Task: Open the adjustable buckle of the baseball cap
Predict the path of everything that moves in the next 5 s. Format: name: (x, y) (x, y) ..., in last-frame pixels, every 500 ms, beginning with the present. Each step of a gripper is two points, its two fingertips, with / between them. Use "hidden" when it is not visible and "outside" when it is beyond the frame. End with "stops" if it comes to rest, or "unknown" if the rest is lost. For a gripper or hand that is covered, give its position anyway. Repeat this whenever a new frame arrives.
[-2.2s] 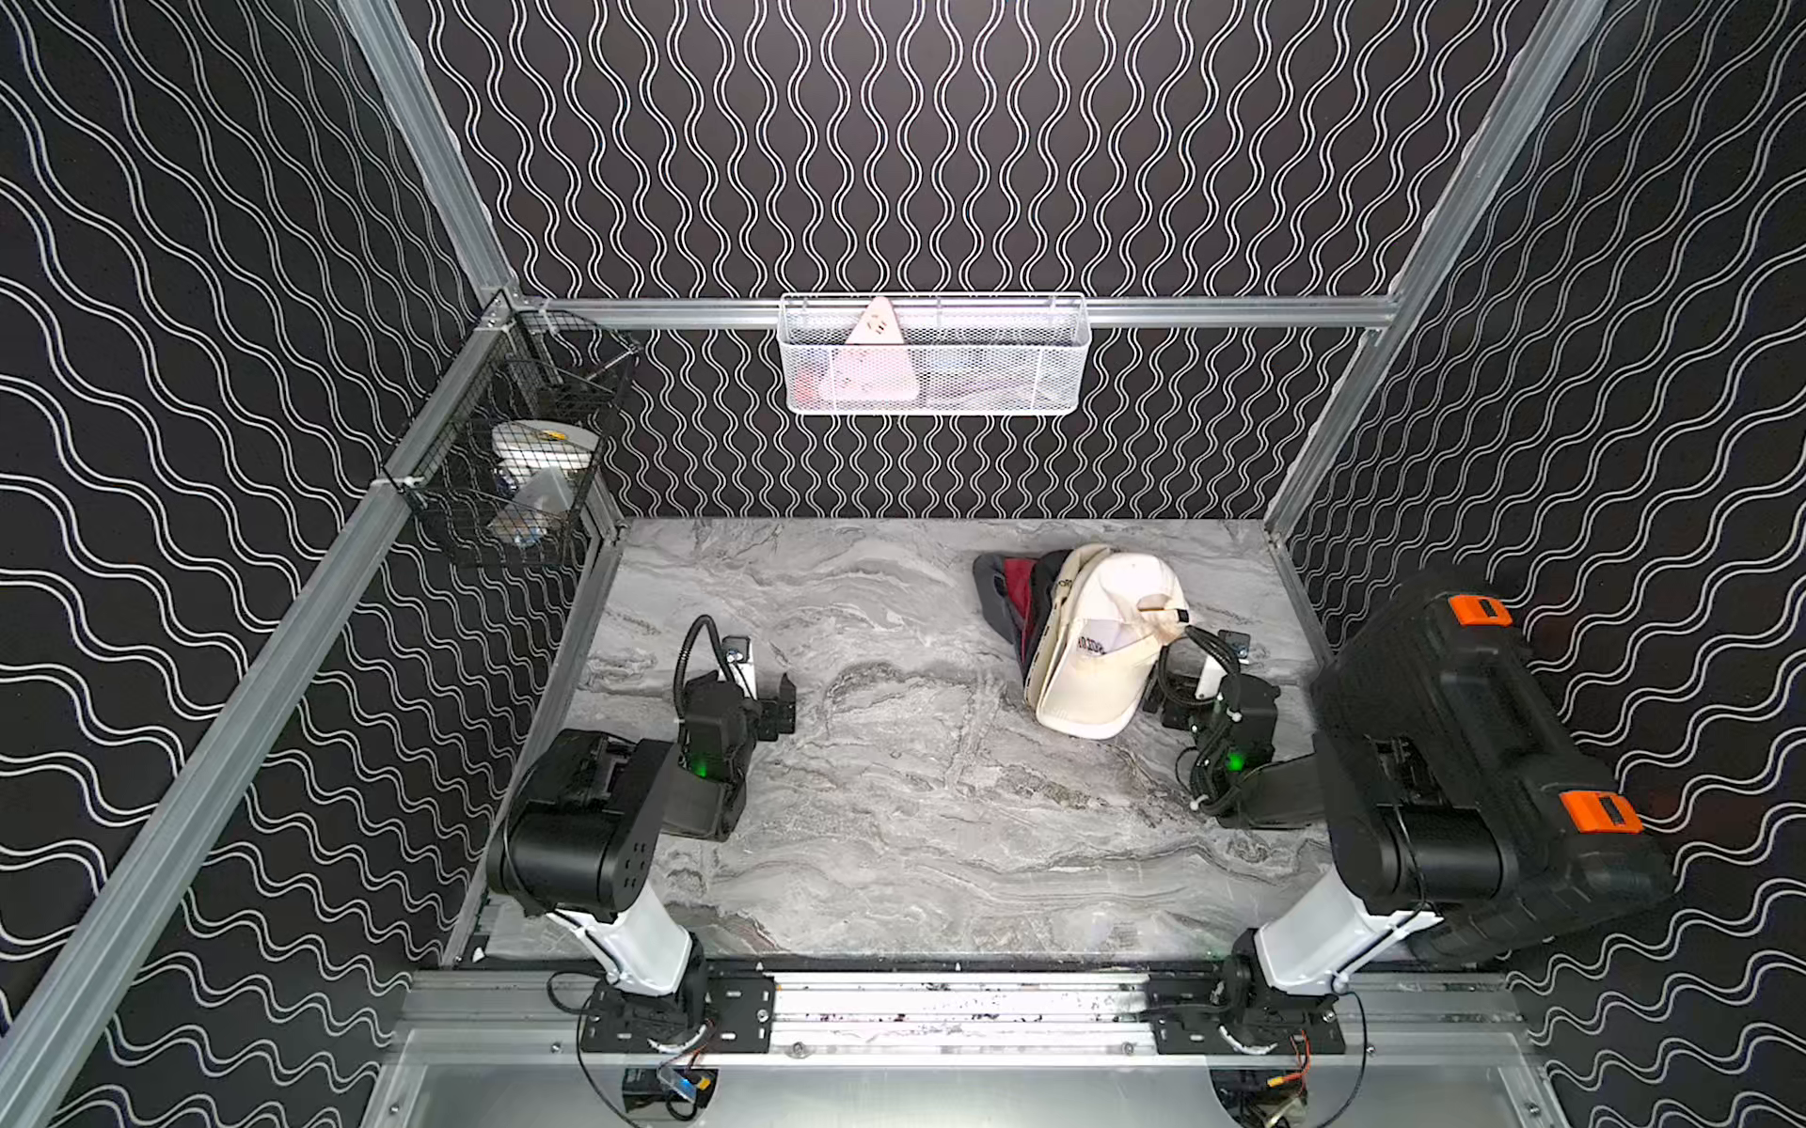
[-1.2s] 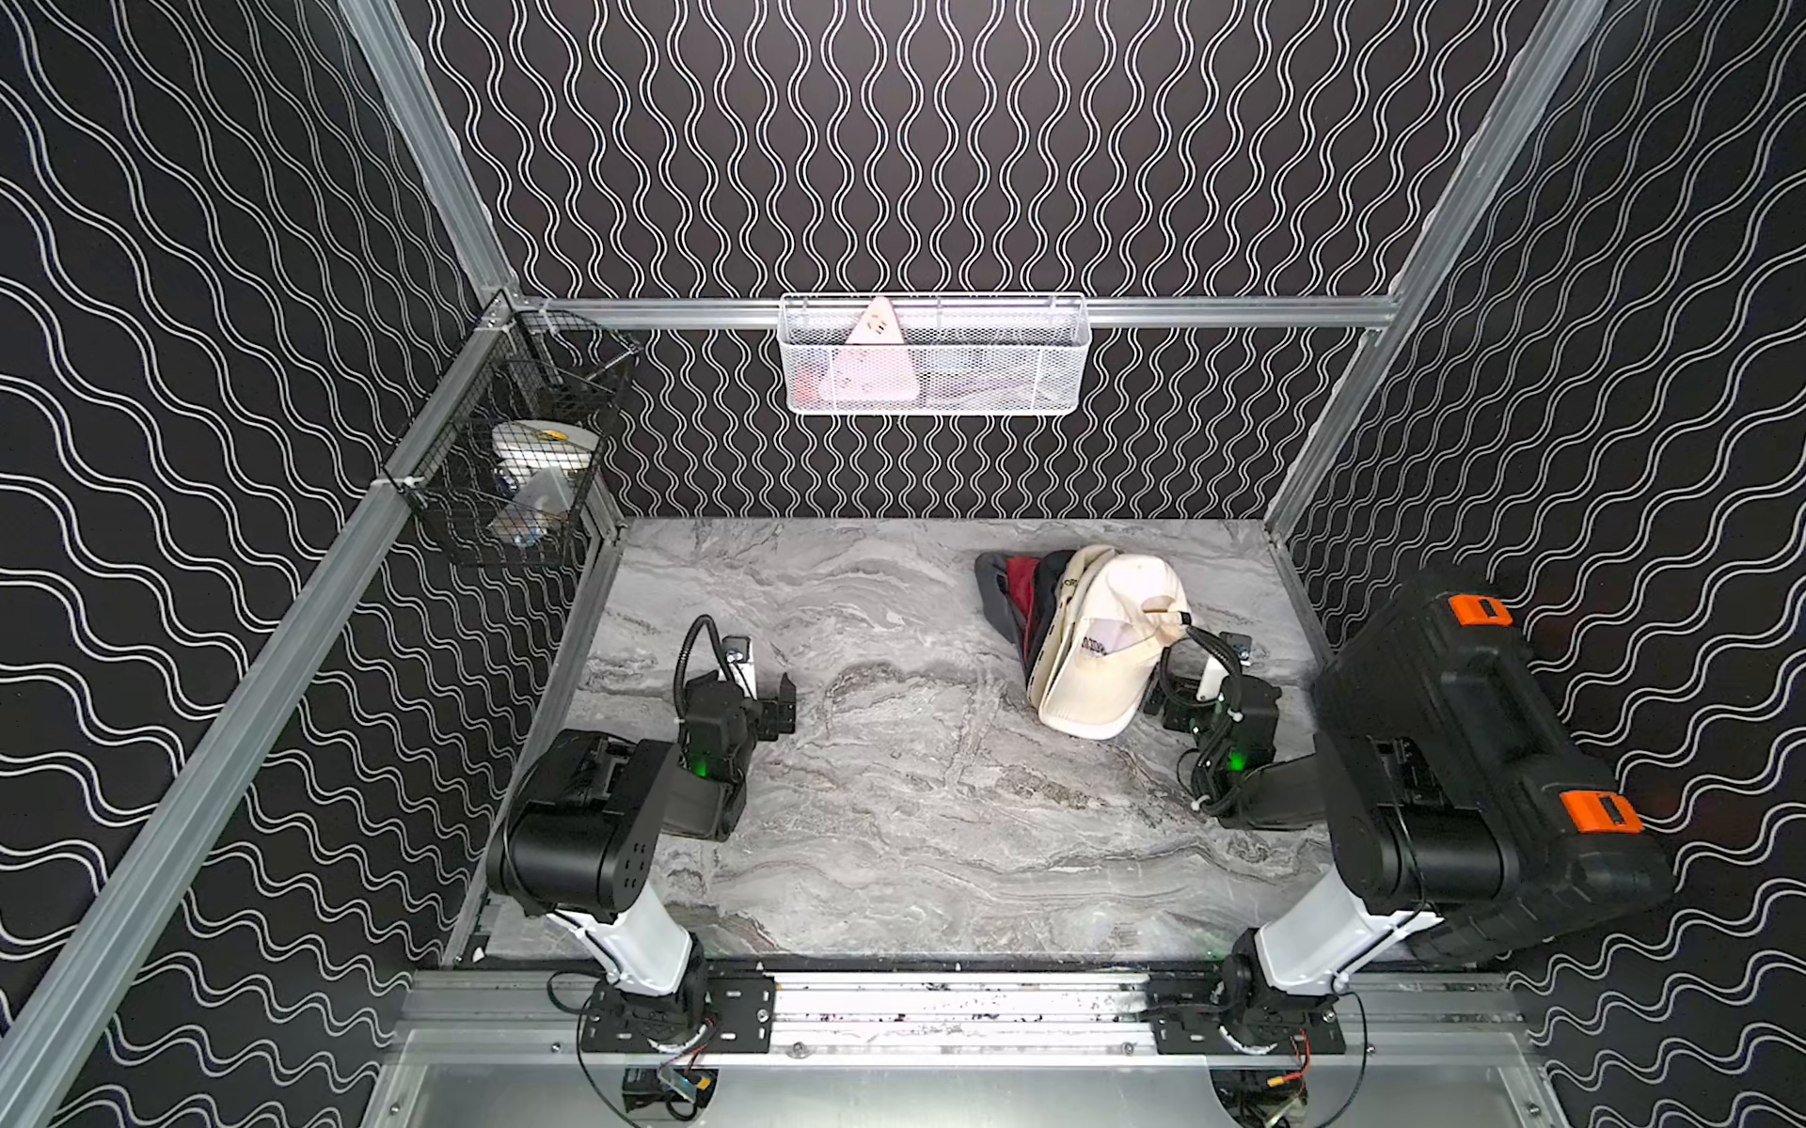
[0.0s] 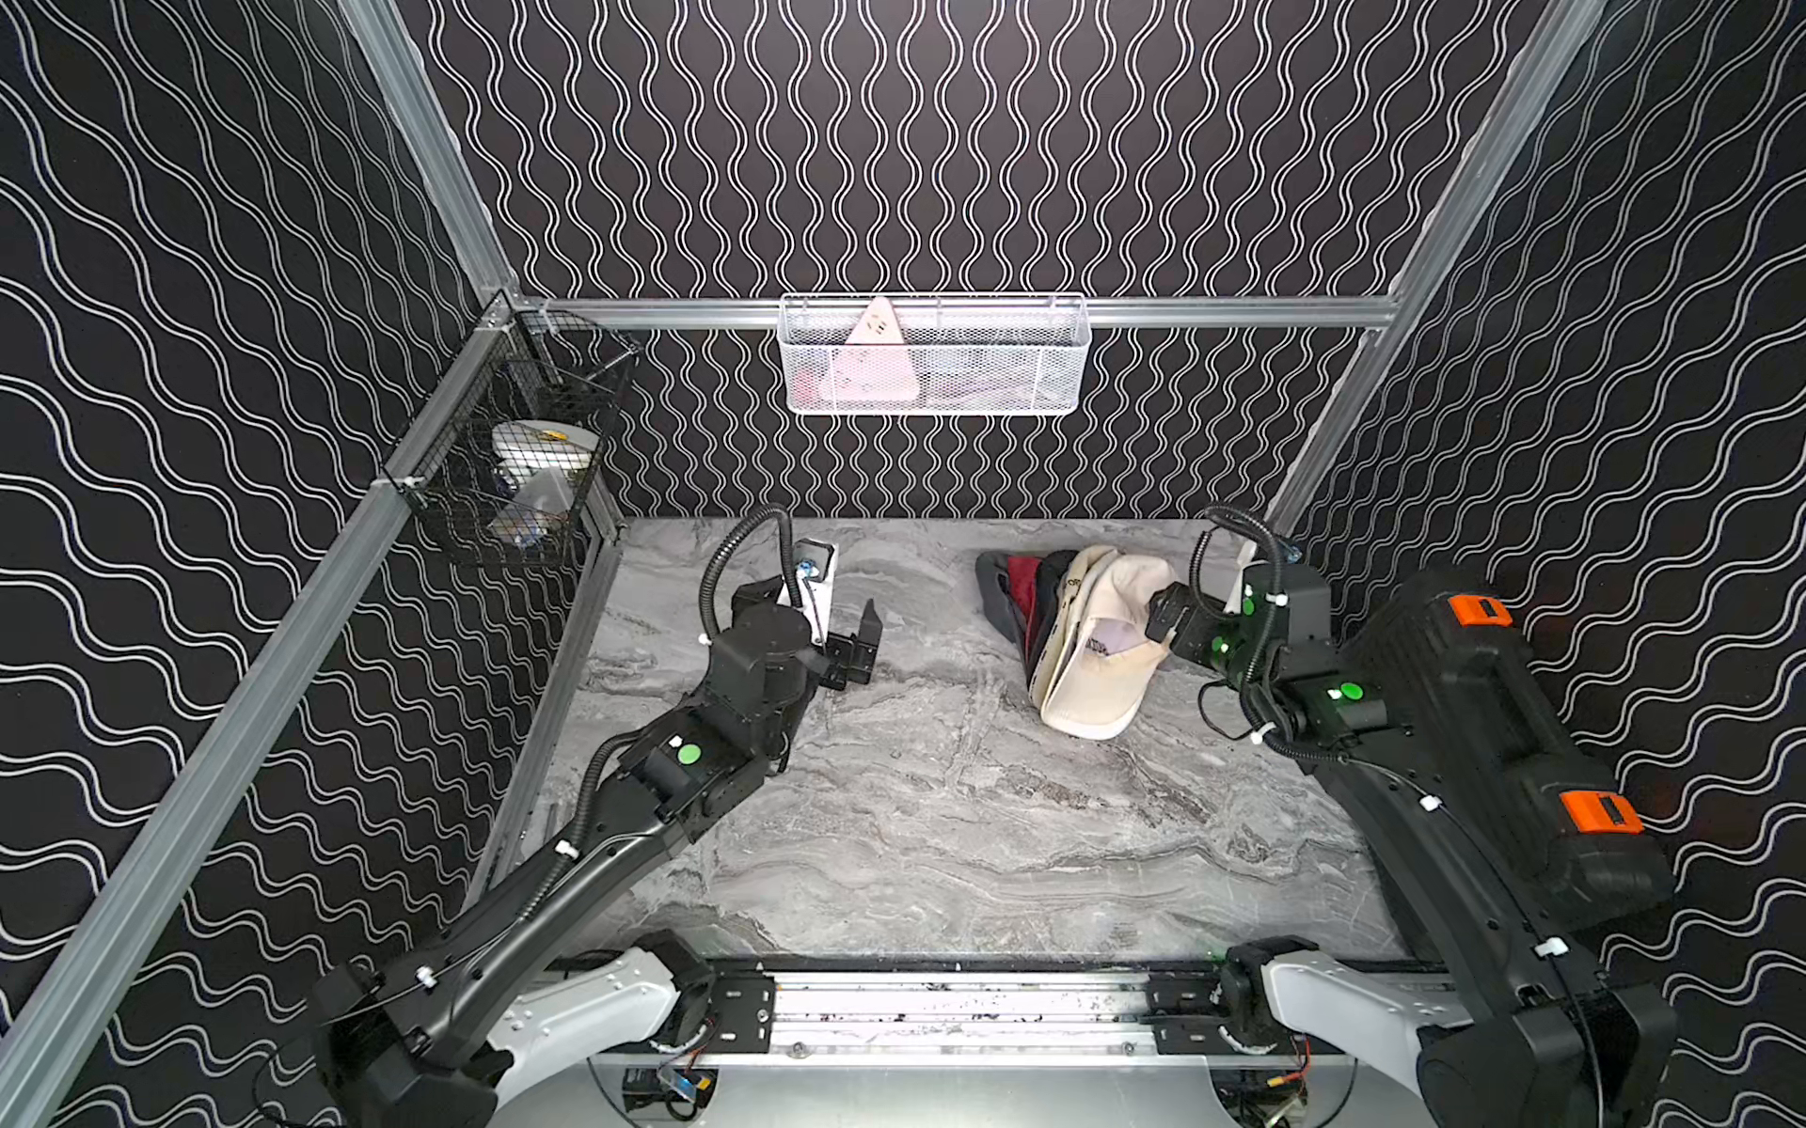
cream baseball cap: (1112, 643) (1112, 643) (1112, 643) (1112, 643) (1111, 639) (1110, 635) (1109, 632) (1073, 626) (1038, 620) (1002, 615) (999, 626)
robot's left gripper: (785, 580)/(870, 604) (865, 612)/(944, 658) (992, 598)/(1057, 649) (1078, 595)/(1130, 633) (1083, 612)/(1121, 633) (1095, 622)/(1100, 624) (1071, 600)/(1077, 603) (987, 596)/(993, 598) (953, 596)/(959, 598) (945, 607)/(952, 609) (943, 621)/(949, 623)
robot's right gripper: (1156, 597)/(1225, 625) (1219, 615)/(1275, 669) (1224, 654)/(1263, 717) (1225, 667)/(1259, 728) (1219, 673)/(1250, 732) (1218, 673)/(1249, 731) (1225, 656)/(1262, 718) (1188, 651)/(1212, 698) (1107, 660)/(1124, 689) (1081, 625)/(1099, 649) (1073, 603)/(1089, 625)

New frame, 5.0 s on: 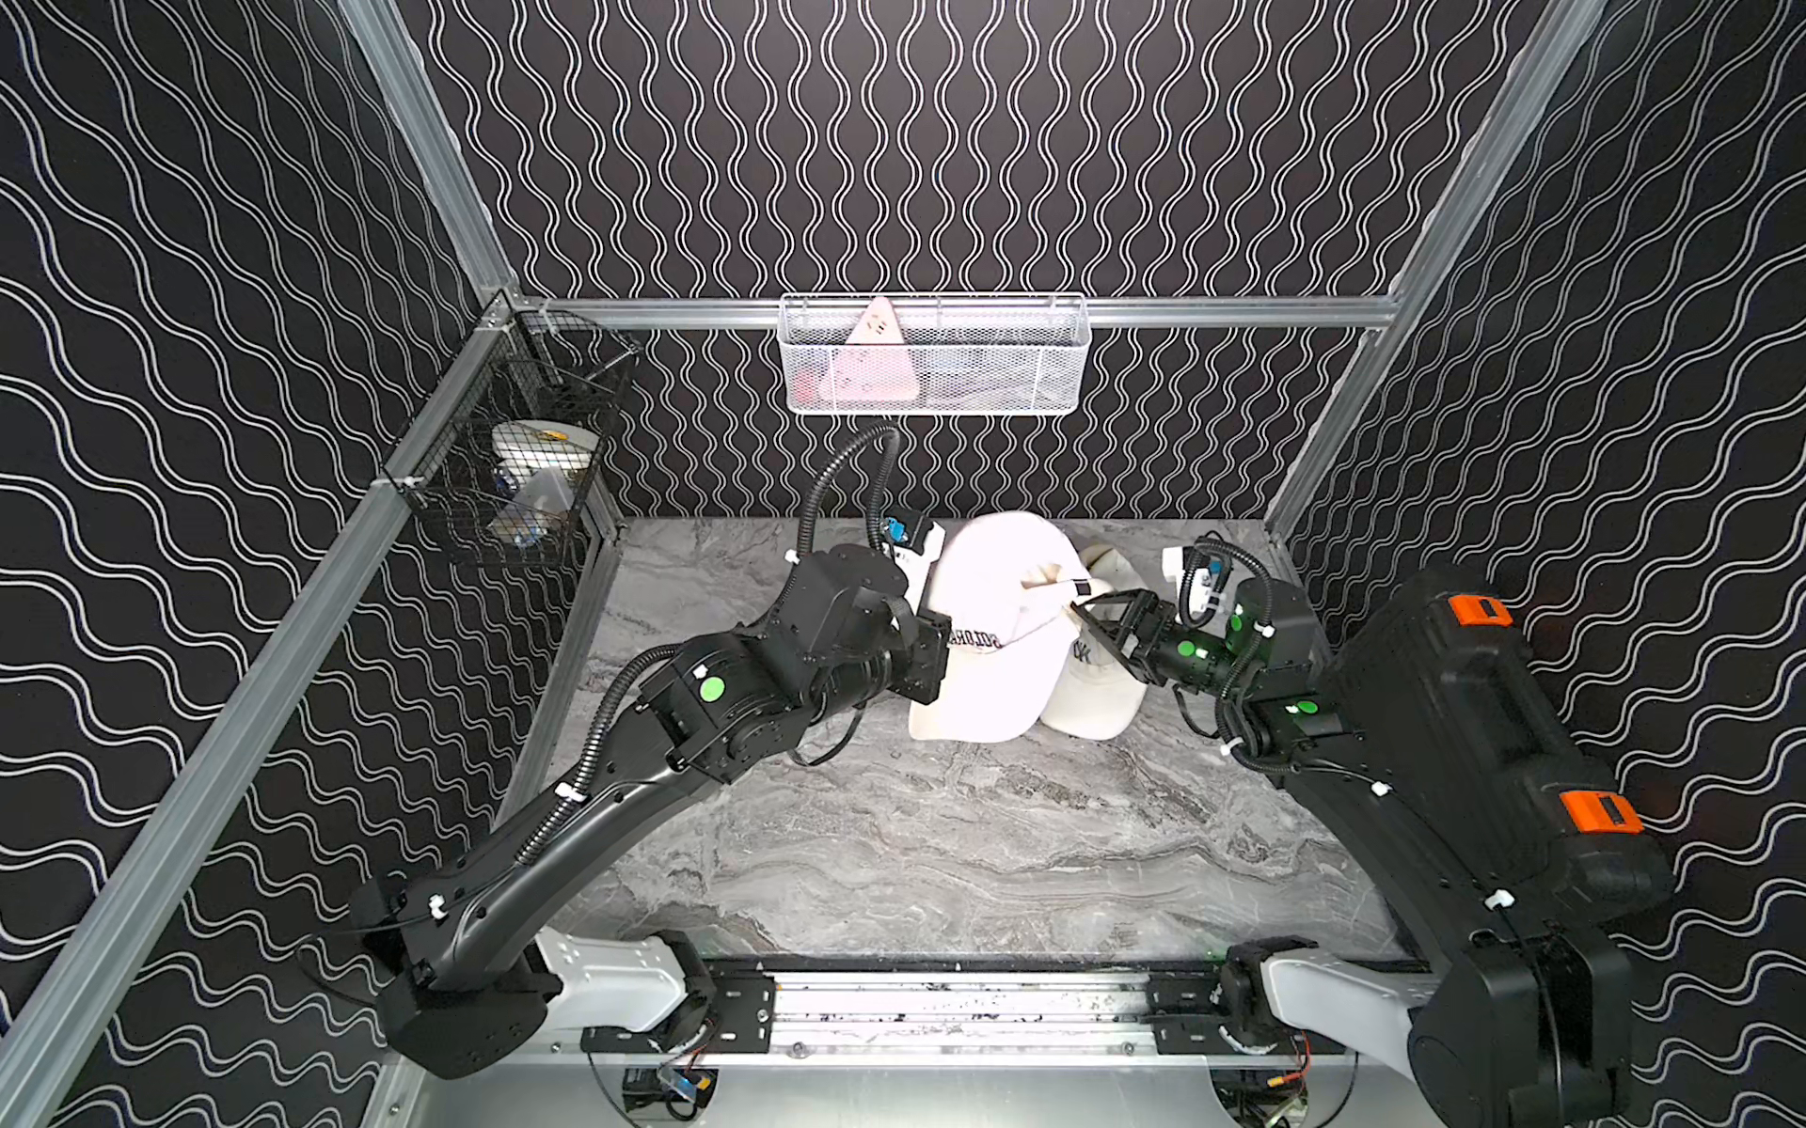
cream baseball cap: (999, 626) (1010, 637) (1016, 659) (1033, 663) (1055, 651) (1040, 690) (1025, 729) (990, 777) stops
robot's left gripper: (943, 621)/(949, 623) (950, 637)/(956, 639) (951, 664)/(957, 666) (935, 691)/(975, 712) (946, 684)/(993, 713) (969, 638)/(1022, 666) (989, 643)/(1041, 671) (1006, 652)/(1057, 681) (1024, 660)/(1057, 680) (1033, 673)/(1039, 676) (1025, 680)/(1027, 682)
robot's right gripper: (1073, 603)/(1089, 625) (1079, 584)/(1090, 600) (1092, 586)/(1094, 589) (1106, 586)/(1106, 586) (1078, 609)/(1079, 609) (1020, 669)/(1020, 669) (1004, 696)/(1005, 695) (996, 713)/(997, 712) stops

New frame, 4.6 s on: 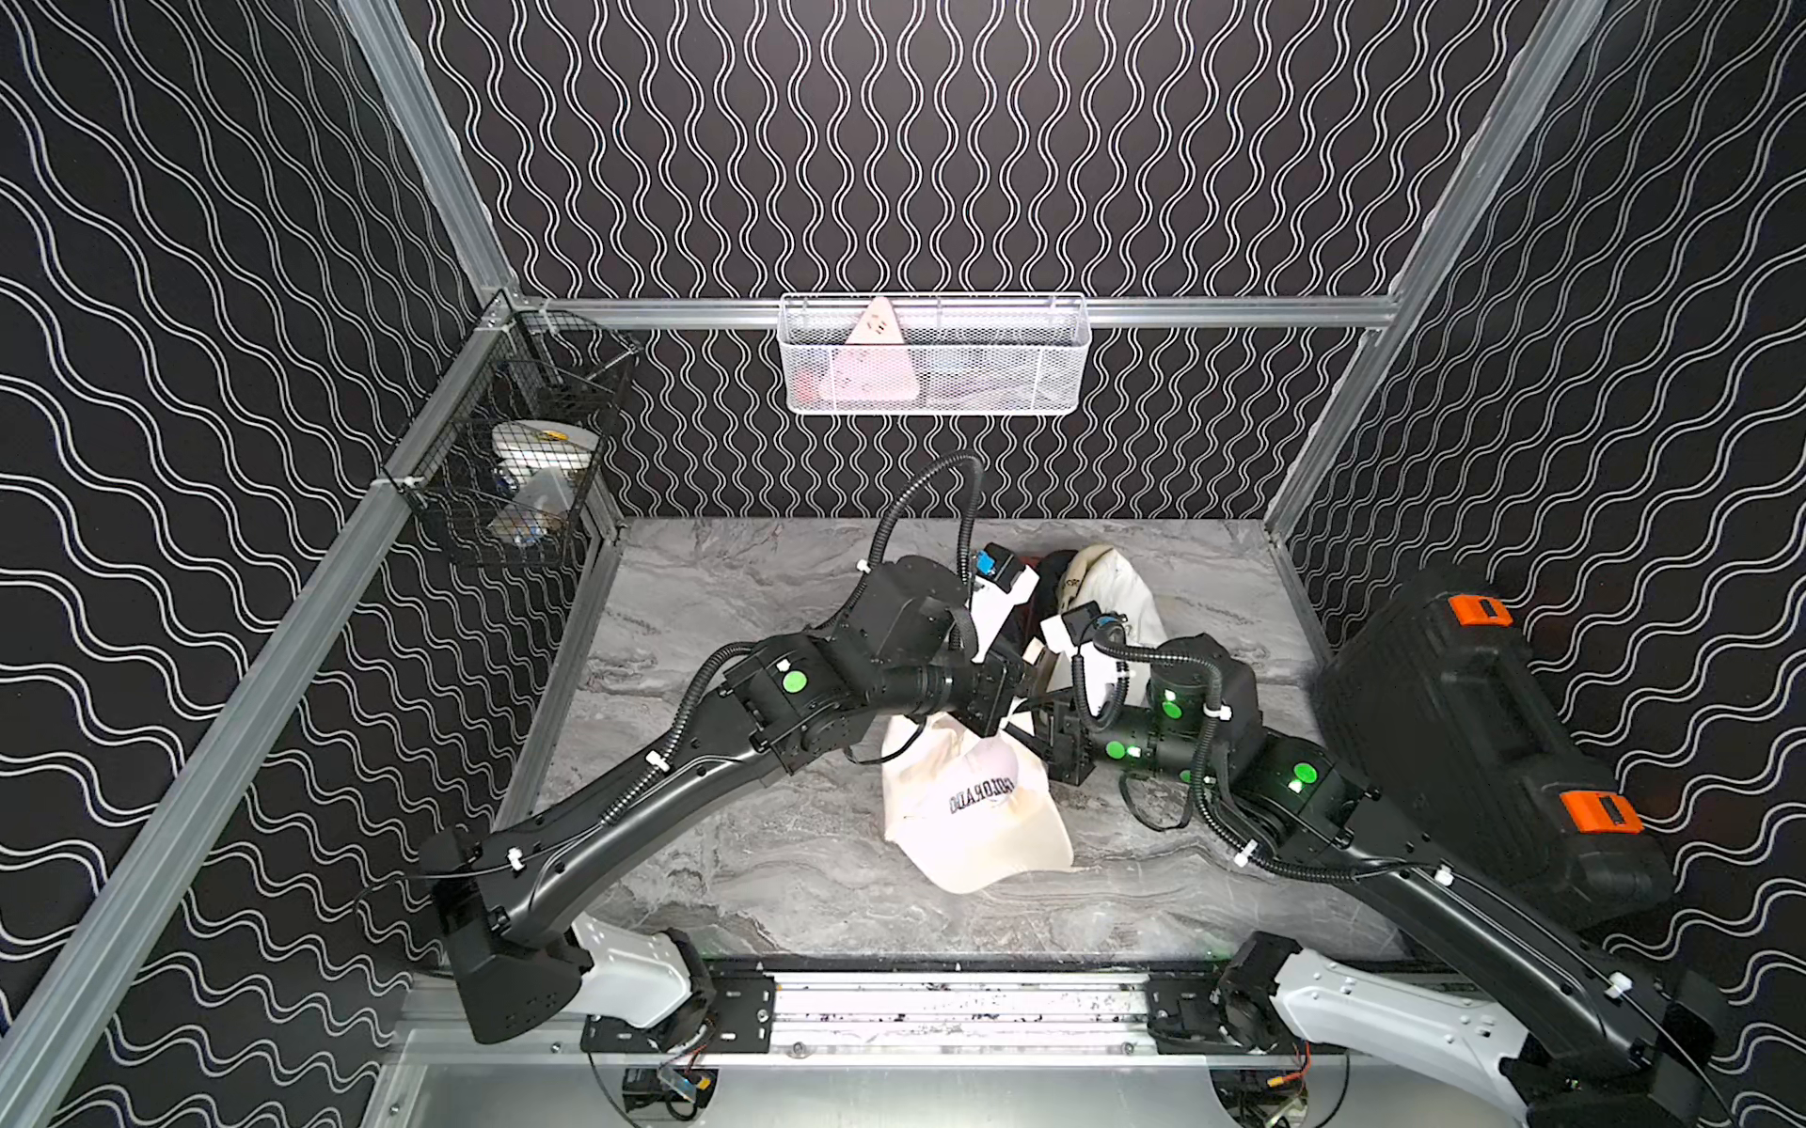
cream baseball cap: (971, 795) (985, 781) (988, 778) (994, 764) (1004, 721) (1004, 722) (998, 734) (990, 753) (989, 767) stops
robot's left gripper: (1034, 673)/(1036, 675) (1021, 681)/(1024, 683) (1012, 686)/(1015, 688) (976, 687)/(1014, 712) (941, 690)/(979, 717) (964, 680)/(1004, 714) (973, 667)/(1004, 692) (987, 673)/(990, 675) (990, 668)/(993, 671) (999, 677)/(1002, 679) (1003, 685)/(1006, 687)
robot's right gripper: (993, 715)/(993, 715) (998, 709)/(998, 709) (1004, 701)/(1005, 701) (1018, 689)/(1018, 689) (1021, 660)/(1022, 660) (1011, 660)/(1012, 660) (1009, 664)/(1010, 664) (1009, 679)/(1010, 679) (1016, 690)/(1023, 690) (1016, 694)/(1033, 690) (1020, 692)/(1038, 686)

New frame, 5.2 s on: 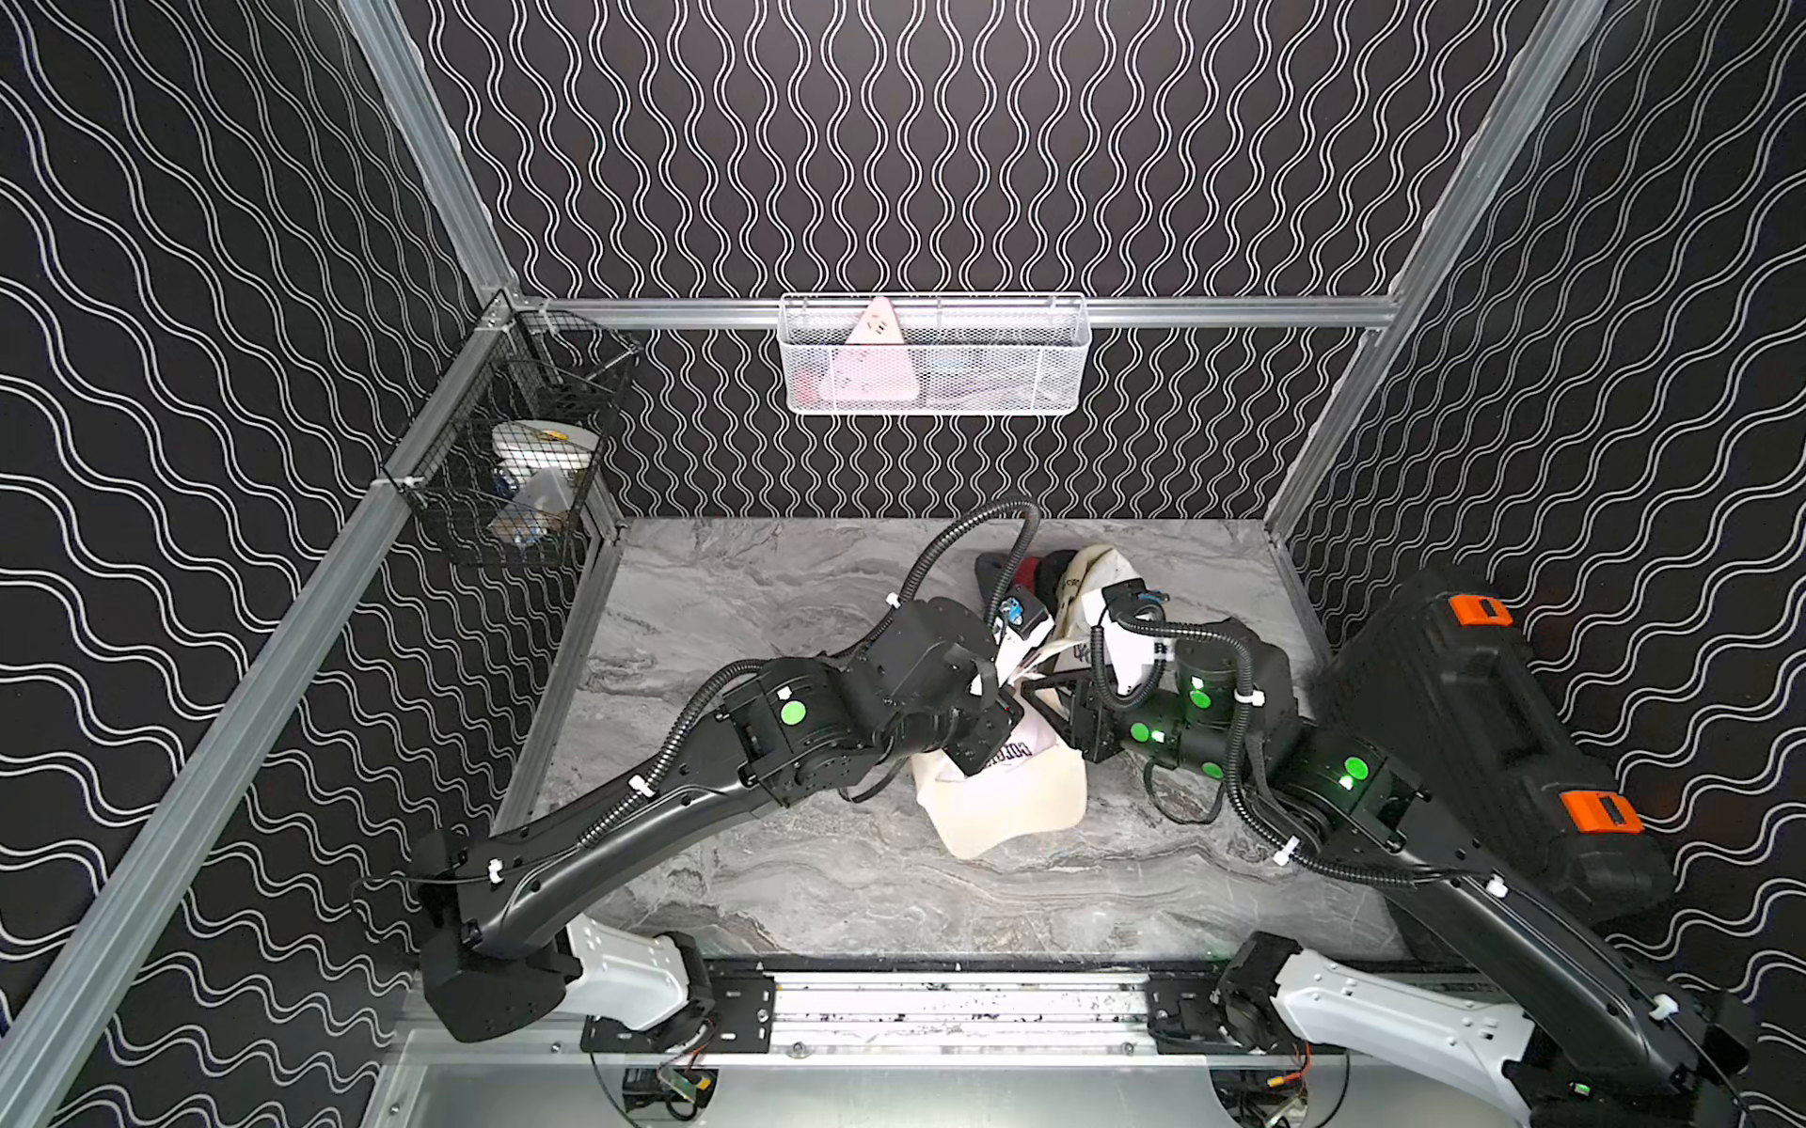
cream baseball cap: (999, 767) (997, 772) (1006, 780) (998, 780) (996, 773) (1000, 764) (1014, 752) (1025, 743) (984, 750) (935, 753) (881, 743)
robot's left gripper: (1009, 691)/(1012, 694) (1015, 698)/(1018, 701) (1019, 709)/(1021, 711) (1015, 717)/(1018, 720) (1009, 727)/(1011, 729) (1000, 736)/(1002, 739) (984, 749)/(987, 752) (973, 736)/(975, 739) (943, 687)/(945, 689) (889, 651)/(892, 652) (841, 614)/(844, 615)
robot's right gripper: (1023, 689)/(1040, 682) (1019, 694)/(1030, 688) (1025, 691)/(1026, 690) (1018, 691)/(1019, 690) (1018, 684)/(1019, 683) (1031, 675)/(1032, 674) (1053, 665)/(1054, 665) (1070, 665)/(1071, 665) (1037, 706)/(1053, 707) (1031, 715)/(1068, 716) (1075, 713)/(1117, 718)

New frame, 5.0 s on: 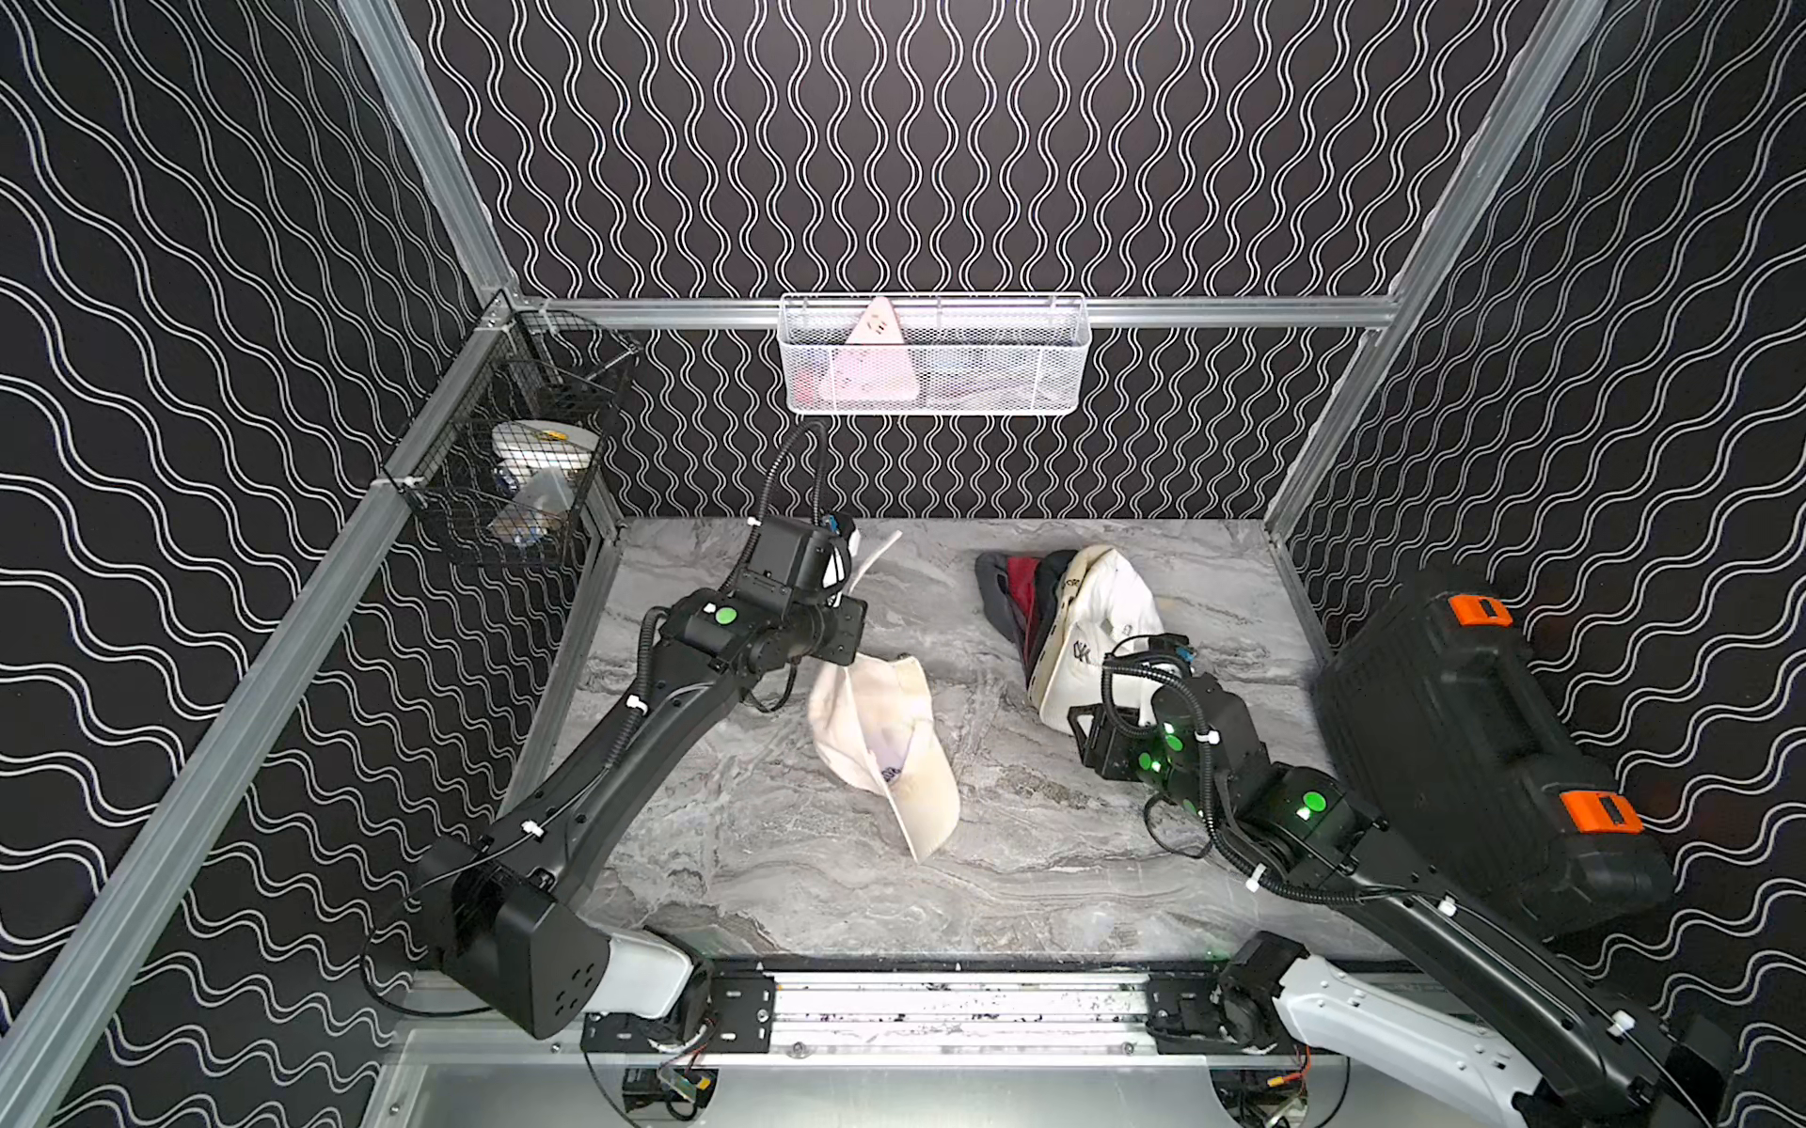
cream baseball cap: (883, 744) (847, 719) (796, 685) (762, 661) (742, 643) (723, 634) (710, 619) (717, 637) stops
robot's left gripper: (844, 617)/(847, 618) (786, 598)/(789, 598) (717, 574)/(720, 573) (669, 546)/(672, 545) (661, 534)/(664, 533) (639, 512)/(642, 511) (641, 507)/(643, 506) (624, 517)/(676, 493) (691, 521)/(749, 510) (817, 567)/(874, 573) (905, 625)/(958, 642)
robot's right gripper: (1071, 713)/(1113, 717) (1095, 735)/(1139, 741) (1101, 747)/(1147, 751) (1102, 755)/(1147, 760) (1102, 761)/(1146, 768) (1103, 761)/(1147, 768) (1102, 761)/(1146, 768) (1103, 760)/(1147, 767) (1103, 761)/(1148, 768) (1105, 731)/(1150, 738) (1123, 717)/(1169, 725)

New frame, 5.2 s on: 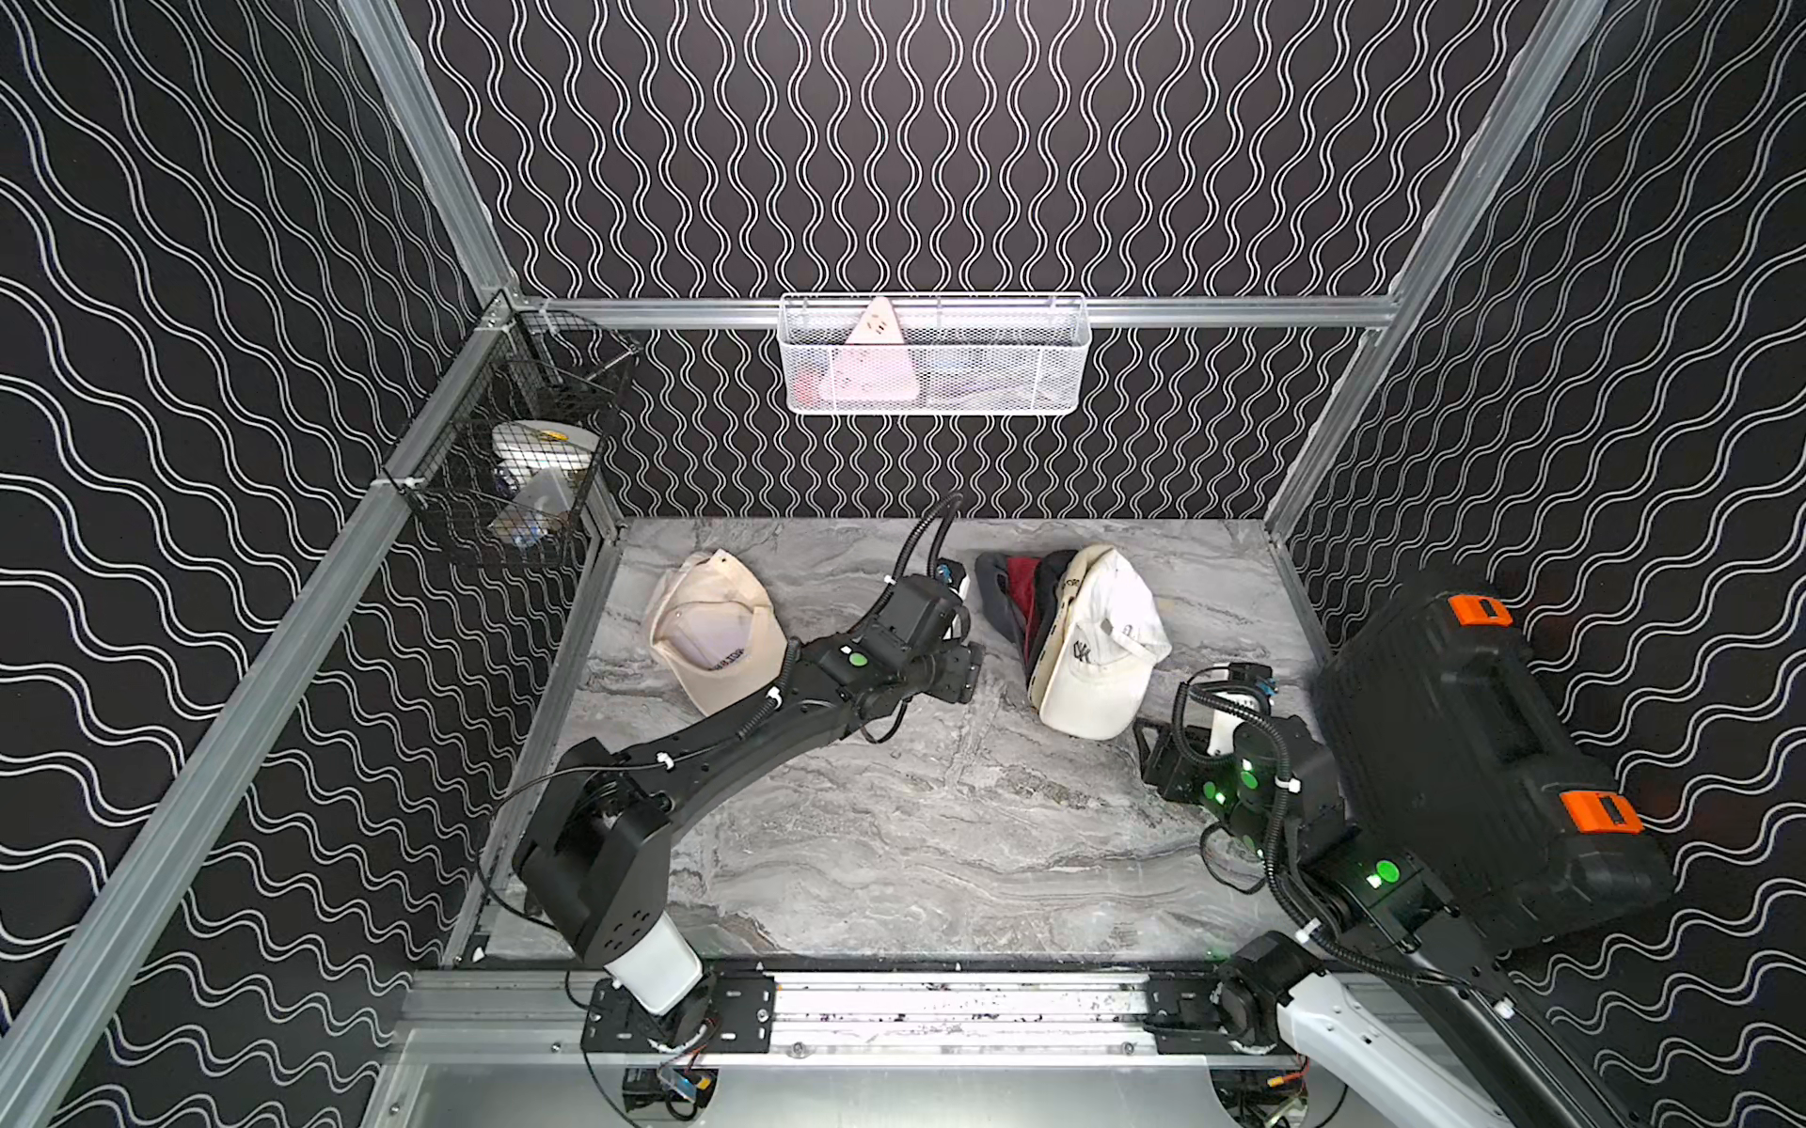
robot's left gripper: (927, 641)/(978, 660) (985, 650)/(1031, 670) (1029, 661)/(1065, 678) (1047, 658)/(1081, 675) (1033, 656)/(1062, 668) (1045, 657)/(1070, 667) (1049, 638)/(1077, 648) (1064, 642)/(1097, 653) (1056, 655)/(1088, 666) (1063, 666)/(1076, 670) (1062, 659)/(1065, 661)
robot's right gripper: (1137, 723)/(1185, 730) (1154, 732)/(1204, 742) (1164, 733)/(1215, 743) stops

